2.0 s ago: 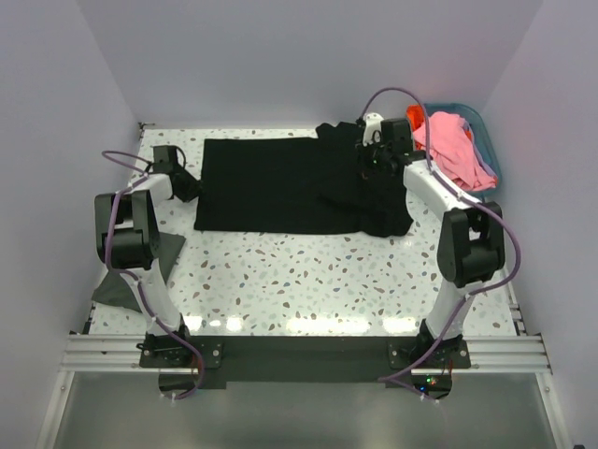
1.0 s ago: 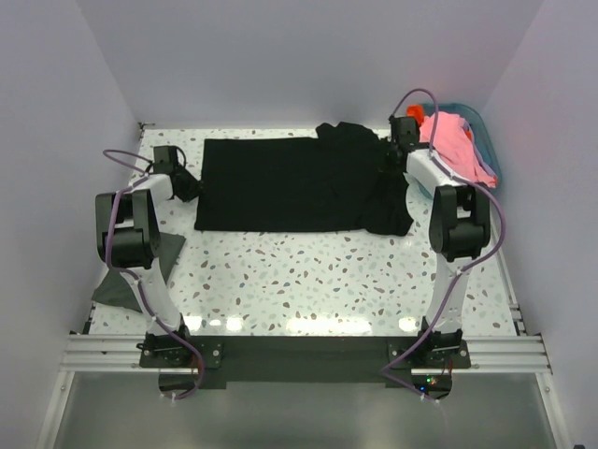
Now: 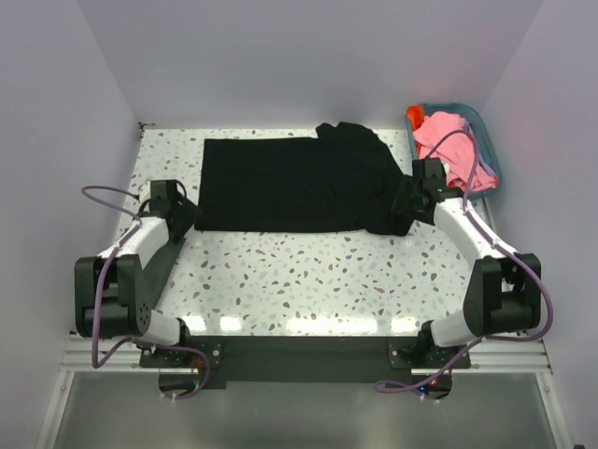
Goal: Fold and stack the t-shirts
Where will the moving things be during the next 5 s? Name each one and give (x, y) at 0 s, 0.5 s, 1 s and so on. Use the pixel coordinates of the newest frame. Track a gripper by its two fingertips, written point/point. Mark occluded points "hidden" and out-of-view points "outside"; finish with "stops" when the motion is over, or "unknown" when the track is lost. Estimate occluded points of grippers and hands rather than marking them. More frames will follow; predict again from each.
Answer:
black t-shirt: (305, 182) (305, 182) (305, 182) (305, 182) (305, 182) (306, 190) (305, 203) stops
robot's left gripper: (184, 231)/(198, 214) (197, 232)/(206, 220) (198, 228)/(203, 221) (199, 225)/(203, 220) (201, 222)/(201, 222) (197, 230)/(197, 230) (183, 255)/(192, 242) (202, 208)/(215, 199) (203, 152)/(218, 145) (190, 161)/(204, 156) (194, 160)/(206, 157)
robot's right gripper: (399, 210)/(421, 217) (394, 219)/(415, 227) (397, 228)/(414, 235) (400, 227)/(409, 230) (406, 225)/(406, 225) (419, 226)/(419, 226) (423, 243)/(441, 255) (377, 215)/(394, 220) (356, 172)/(372, 175) (348, 146)/(364, 145) (357, 147)/(375, 146)

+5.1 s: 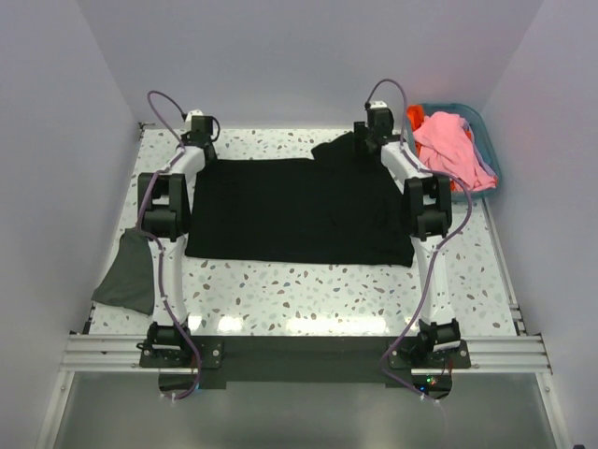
black t-shirt: (305, 207) (305, 207) (305, 207) (304, 206) (301, 204) (298, 206) (297, 208) (297, 215) (297, 222) stops
robot's left gripper: (195, 159)/(205, 157) (201, 157)/(203, 157) (204, 156)/(204, 156) (205, 155)/(205, 155) (203, 142)/(203, 142) (194, 153)/(194, 153) (192, 158)/(192, 158) (187, 176)/(187, 176) (187, 192)/(187, 192) (185, 214)/(190, 210) (181, 204)/(189, 195)
robot's right gripper: (358, 148)/(376, 147) (359, 149)/(375, 148) (367, 148)/(371, 148) (366, 148)/(366, 148) (369, 140)/(369, 140) (374, 149)/(374, 149) (382, 150)/(382, 150) (386, 170)/(386, 170) (390, 189)/(390, 189) (390, 207)/(391, 207) (383, 185)/(400, 191)

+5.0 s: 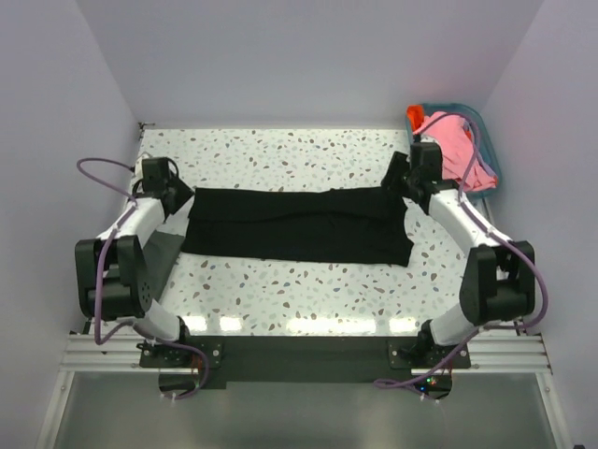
robot's left gripper: (182, 201)/(190, 193) (207, 201)/(212, 196) stops
robot's right gripper: (382, 183)/(399, 188) (373, 193)/(387, 196) (379, 199)/(382, 200) (376, 184)/(377, 184) (374, 197)/(383, 199) (374, 191)/(386, 194) (378, 196)/(381, 197) (378, 201)/(378, 201) (371, 225)/(371, 225) (371, 245)/(382, 248) (362, 211)/(374, 214)

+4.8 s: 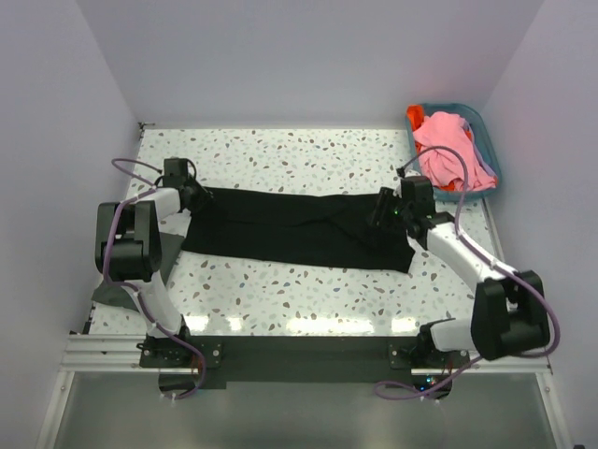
black t-shirt: (299, 229) (299, 229) (299, 229) (299, 229) (297, 230) (298, 230) (301, 226) (299, 232) (301, 232) (309, 233) (314, 233)
robot's left gripper: (209, 203)/(213, 199) (209, 204)/(213, 200) (209, 203)/(212, 199) (208, 201)/(213, 197) (208, 201)/(214, 197) (233, 212)/(240, 209) (255, 248)/(259, 247) (310, 268)/(326, 269) (287, 240)/(303, 242) (286, 273)/(292, 275) (308, 283)/(322, 287)
robot's right gripper: (367, 219)/(380, 222) (348, 207)/(359, 209) (338, 241)/(347, 241) (344, 223)/(353, 224) (341, 247)/(349, 247) (355, 226)/(367, 227) (351, 210)/(363, 212) (315, 166)/(341, 165) (330, 168)/(358, 168) (327, 177)/(351, 176) (324, 169)/(351, 163)

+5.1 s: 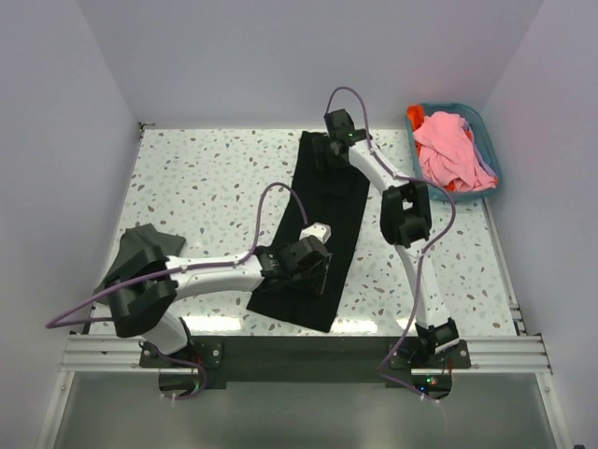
black t-shirt: (315, 233) (317, 233) (317, 233) (317, 233) (320, 235) (321, 245) (321, 231) (321, 216) (321, 205) (321, 201) (321, 199)
robot's left gripper: (308, 277)/(325, 283) (256, 276)/(274, 275) (238, 303)/(257, 300) (252, 299)/(257, 299) (264, 307)/(264, 307) (273, 326)/(274, 326) (285, 271)/(285, 271) (292, 229)/(292, 229) (295, 205)/(295, 205) (285, 197)/(293, 195) (283, 182)/(287, 181)
robot's right gripper: (325, 166)/(352, 161) (329, 239)/(356, 238) (348, 308)/(368, 313) (329, 322)/(346, 328) (332, 327)/(338, 330) (359, 335)/(359, 335) (347, 280)/(347, 280) (352, 237)/(353, 237) (346, 215)/(347, 215) (350, 209)/(355, 210) (339, 196)/(352, 199)

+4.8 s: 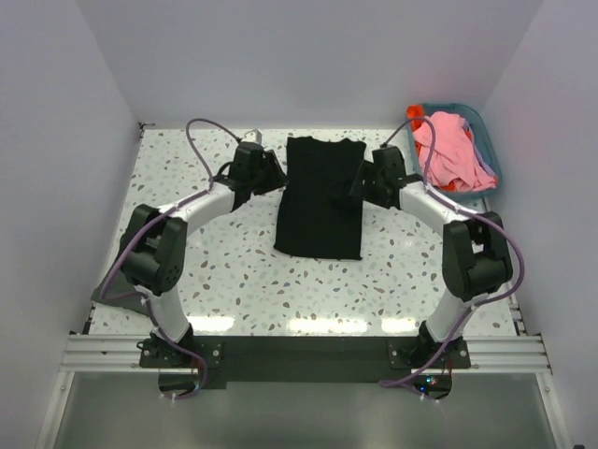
black t-shirt: (321, 199) (321, 199) (321, 198) (321, 196) (312, 217) (305, 235) stops
robot's left gripper: (273, 184)/(287, 179) (296, 200)/(296, 200) (294, 192)/(295, 191) (292, 193)/(293, 193) (273, 219)/(275, 219) (265, 232)/(267, 232) (258, 222)/(268, 219) (246, 269)/(264, 263) (254, 287)/(267, 282) (257, 292)/(267, 288) (264, 294)/(270, 292)
robot's right gripper: (351, 194)/(371, 201) (332, 211)/(339, 212) (342, 204)/(348, 205) (339, 200)/(349, 202) (325, 227)/(335, 228) (333, 236)/(344, 239) (351, 236)/(361, 240) (360, 275)/(372, 279) (359, 286)/(373, 291) (352, 292)/(366, 296) (348, 290)/(362, 294)

